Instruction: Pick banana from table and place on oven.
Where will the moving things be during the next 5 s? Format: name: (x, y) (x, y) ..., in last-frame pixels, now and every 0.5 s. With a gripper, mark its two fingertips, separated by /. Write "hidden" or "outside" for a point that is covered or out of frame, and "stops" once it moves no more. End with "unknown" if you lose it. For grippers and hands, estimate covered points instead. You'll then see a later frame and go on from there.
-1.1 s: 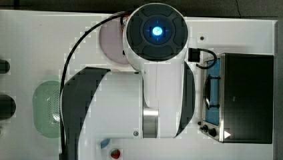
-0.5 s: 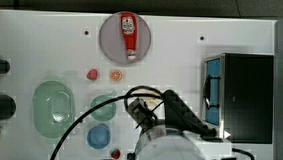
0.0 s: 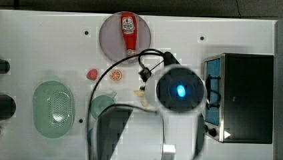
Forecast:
peeled toy banana: (148, 97) (148, 97) (148, 97) (147, 97) (145, 98) (145, 98) (154, 95) (188, 93) (234, 103) hidden hidden
gripper: (165, 102)/(148, 80) (159, 107)/(146, 91) (155, 101)/(143, 87) (153, 103)/(142, 90) (152, 92)/(146, 86) (151, 98)/(146, 92) (162, 93)/(154, 84) (214, 91)/(206, 79) (253, 105)/(245, 97) (262, 107)/(248, 96) (267, 104)/(244, 90)

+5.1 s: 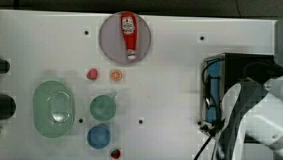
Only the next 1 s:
gripper: (264, 104)/(241, 90) (225, 96)/(201, 77) (153, 94)/(131, 74)

